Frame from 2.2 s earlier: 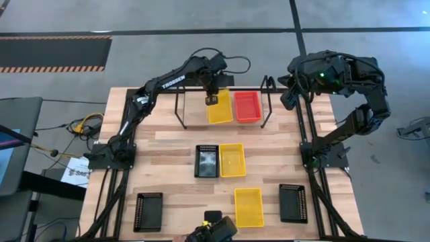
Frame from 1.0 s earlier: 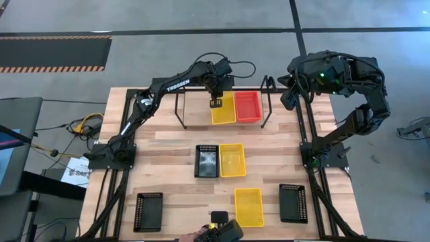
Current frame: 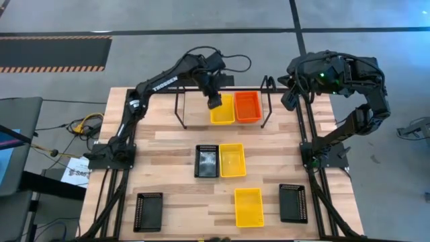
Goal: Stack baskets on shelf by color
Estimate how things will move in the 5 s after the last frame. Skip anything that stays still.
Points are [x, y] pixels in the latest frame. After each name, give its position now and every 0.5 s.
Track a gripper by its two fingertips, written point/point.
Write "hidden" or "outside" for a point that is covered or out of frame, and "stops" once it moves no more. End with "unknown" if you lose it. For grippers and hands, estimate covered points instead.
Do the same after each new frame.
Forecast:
yellow plastic basket: [232, 160] [232, 160] [232, 160] [232, 160] [232, 160] [232, 160] [231, 162] [229, 162] [226, 149] [223, 134] [221, 119]
robot's left gripper: [220, 103]/[221, 106] [227, 139]/[226, 144] [236, 139]/[236, 144] [231, 144]/[231, 149] [228, 141]/[228, 147] [227, 143]/[227, 148] [228, 145]/[227, 149] [228, 147]/[228, 147] [230, 137]/[230, 137] [217, 106]/[217, 106] [215, 85]/[215, 85]

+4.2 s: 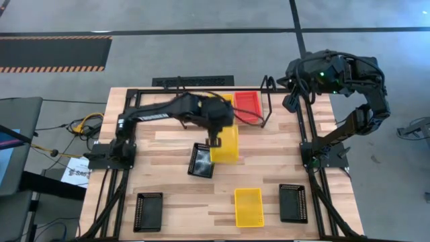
yellow plastic basket: [224, 143] [222, 128] [220, 112] stops
robot's left gripper: [221, 125]/[221, 125] [215, 96]/[215, 96] [215, 87]/[215, 87] [217, 93]/[217, 93] [216, 100]/[216, 100] [217, 98]/[217, 98] [217, 88]/[217, 94] [222, 95]/[222, 101] [230, 148]/[228, 155] [232, 166]/[232, 173] [228, 174]/[228, 180]
robot's right gripper: [276, 82]/[277, 82] [278, 79]/[278, 79] [277, 80]/[278, 79] [275, 80]/[275, 80] [270, 82]/[270, 82] [270, 82]/[270, 82] [270, 82]/[270, 82] [270, 82]/[270, 82] [295, 66]/[295, 66] [302, 68]/[302, 67] [286, 84]/[286, 84]

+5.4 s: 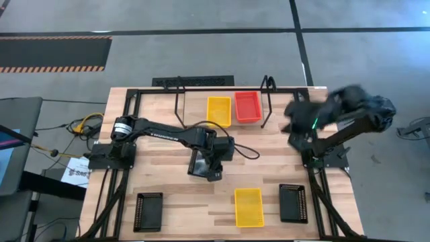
yellow plastic basket: [249, 207] [249, 207] [249, 207] [249, 207] [249, 208] [250, 209] [250, 209] [250, 209] [250, 209] [255, 179] [260, 147]
robot's left gripper: [220, 166]/[220, 172] [216, 161]/[215, 167] [217, 164]/[216, 170] [217, 164]/[216, 170] [217, 164]/[216, 170] [217, 164]/[216, 170] [217, 164]/[216, 170] [217, 164]/[216, 170] [217, 164]/[216, 170] [227, 168]/[225, 173] [244, 133]/[244, 141]
robot's right gripper: [282, 133]/[282, 133] [282, 179]/[282, 179] [259, 196]/[263, 194] [256, 208]/[264, 205] [259, 202]/[260, 201] [256, 201]/[260, 199] [252, 196]/[257, 193] [252, 198]/[257, 195] [254, 198]/[255, 198] [271, 160]/[271, 159] [270, 130]/[270, 130]

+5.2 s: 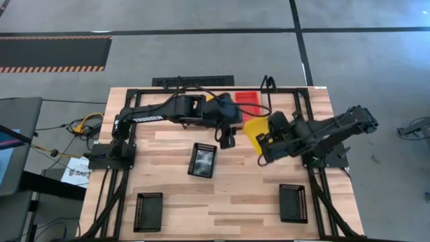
yellow plastic basket: [262, 134] [261, 99] [264, 95] [266, 97] [266, 97] [267, 96] [262, 95] [243, 96] [224, 100] [218, 103] [217, 105]
robot's left gripper: [240, 119]/[241, 127] [235, 110]/[238, 117] [247, 101]/[250, 108] [254, 97]/[258, 104] [256, 99]/[257, 101] [254, 97]/[254, 97] [248, 95]/[248, 95] [232, 92]/[232, 92] [211, 93]/[211, 93] [209, 95]/[209, 95] [206, 98]/[206, 98]
robot's right gripper: [269, 119]/[269, 119] [272, 86]/[272, 86] [277, 81]/[277, 81] [277, 85]/[277, 85] [276, 86]/[276, 86] [274, 90]/[275, 89] [270, 95]/[280, 87] [277, 96]/[288, 85] [284, 95]/[295, 83] [289, 91]/[300, 79] [289, 91]/[300, 79]

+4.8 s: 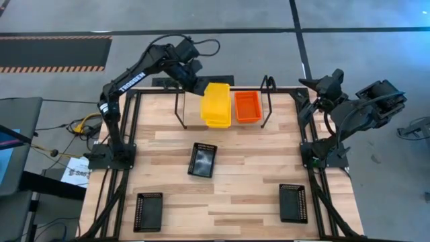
yellow plastic basket: [215, 102] [220, 110] [219, 108] [217, 108] [218, 108] [218, 109] [218, 111] stops
robot's left gripper: [202, 96]/[202, 96] [210, 102]/[210, 102] [209, 100]/[209, 100] [207, 100]/[207, 100] [207, 100]/[207, 100] [208, 102]/[208, 102] [210, 108]/[210, 108] [208, 103]/[208, 103] [208, 104]/[208, 104] [209, 100]/[211, 100] [208, 92]/[210, 92]

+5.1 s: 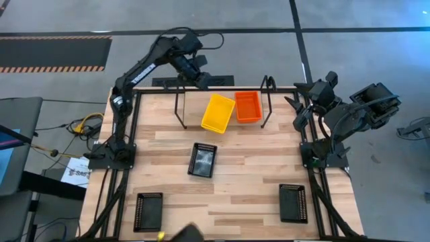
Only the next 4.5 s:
robot's left gripper: [206, 90]/[208, 91] [187, 88]/[190, 92] [183, 109]/[185, 113] stops
robot's right gripper: [285, 96]/[295, 83] [261, 93]/[262, 92] [220, 102]/[220, 102] [219, 99]/[219, 99] [221, 95]/[221, 95] [221, 102]/[221, 102] [220, 100]/[220, 100] [224, 93]/[224, 93] [225, 96]/[225, 96] [220, 94]/[220, 94]

